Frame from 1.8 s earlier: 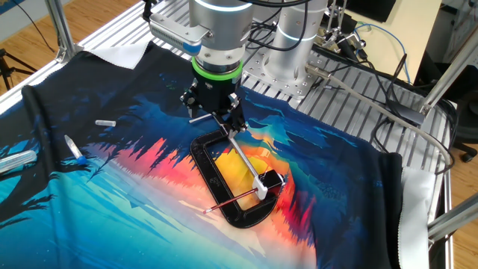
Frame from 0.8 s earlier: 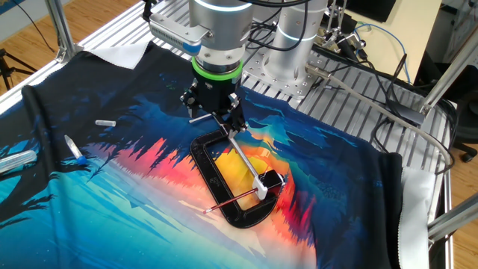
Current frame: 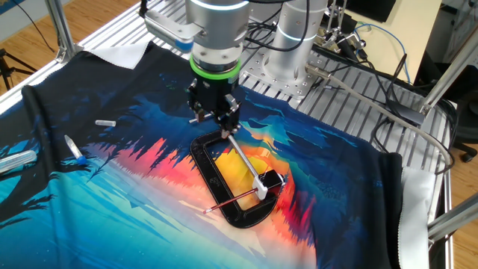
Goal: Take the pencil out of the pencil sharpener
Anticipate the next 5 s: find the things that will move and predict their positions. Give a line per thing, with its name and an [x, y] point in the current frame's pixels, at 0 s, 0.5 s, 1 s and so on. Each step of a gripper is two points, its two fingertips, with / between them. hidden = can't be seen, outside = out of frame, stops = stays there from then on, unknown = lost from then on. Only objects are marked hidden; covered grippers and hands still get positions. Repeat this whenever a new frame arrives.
gripper: [228, 134]/[198, 116] [216, 130]/[210, 125] [213, 133]/[213, 133] [216, 143]/[216, 143] [223, 159]/[219, 152] [228, 174]/[225, 167] [231, 186]/[229, 178] [233, 188]/[230, 181] [233, 188]/[230, 180] [233, 188]/[230, 180] [236, 192]/[228, 174]

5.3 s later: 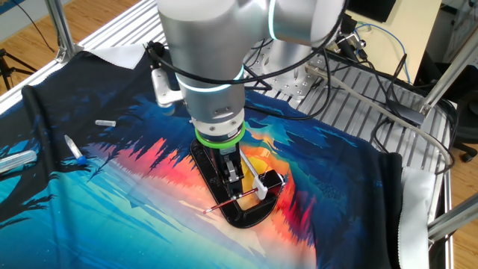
gripper: [236, 194]/[228, 175] [236, 192]/[229, 174] [236, 193]/[228, 174] [236, 193]/[228, 175] [236, 193]/[228, 172] [238, 188]/[229, 167] [238, 189]/[229, 170] [236, 195]/[230, 181] [236, 200]/[230, 186] [235, 204]/[230, 190] [235, 207]/[229, 193]

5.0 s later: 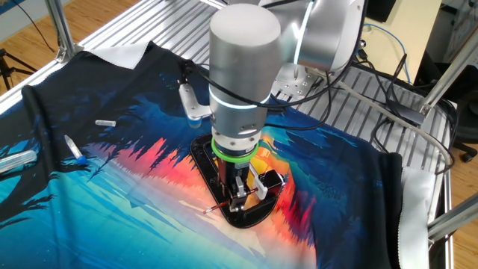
red pencil: [235, 199] [235, 199] [235, 199] [235, 199] [235, 199] [235, 200] [234, 201] [232, 204] [229, 205] [225, 208] [220, 212]
gripper: [235, 207]/[229, 194] [235, 208]/[228, 195] [233, 206]/[229, 198] [233, 205]/[229, 199] [233, 204]/[230, 200] [232, 203]/[231, 201] [230, 205]/[229, 203] [228, 208]/[227, 206] [224, 209]/[223, 207] [221, 212]/[220, 210] [216, 215]/[215, 214]

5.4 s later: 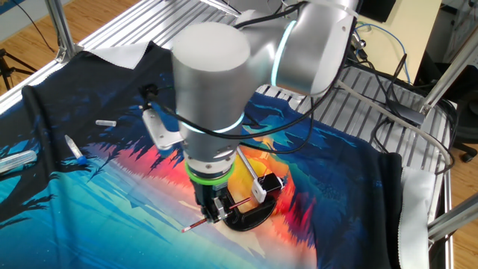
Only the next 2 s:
red pencil: [217, 214] [210, 216] [199, 214] [187, 212] [174, 210]
gripper: [213, 218]/[212, 216] [205, 222]/[204, 220] [197, 221]/[195, 220] [183, 215]/[181, 214] [175, 206]/[173, 205]

